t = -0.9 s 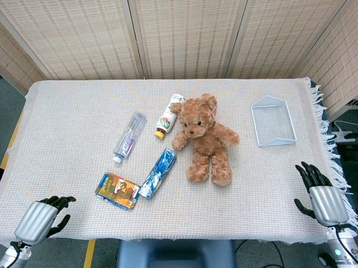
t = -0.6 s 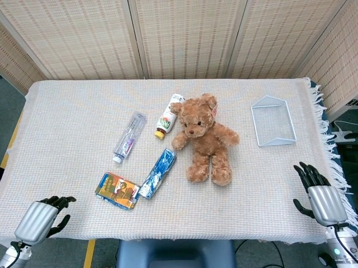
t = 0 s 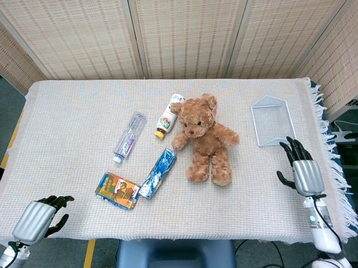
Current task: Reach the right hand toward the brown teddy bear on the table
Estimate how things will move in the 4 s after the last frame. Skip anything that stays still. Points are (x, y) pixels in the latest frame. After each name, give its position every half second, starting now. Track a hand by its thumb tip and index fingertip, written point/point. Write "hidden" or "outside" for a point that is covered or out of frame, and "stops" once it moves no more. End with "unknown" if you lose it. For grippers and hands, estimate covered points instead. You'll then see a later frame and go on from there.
right robot hand: (277, 172)/(280, 143) (249, 152)/(248, 131) (237, 146)/(235, 130) (232, 145)/(231, 131) (233, 145)/(232, 132) (235, 144)/(234, 132) (236, 144)/(235, 132) (234, 148)/(233, 136) (237, 147)/(239, 124)

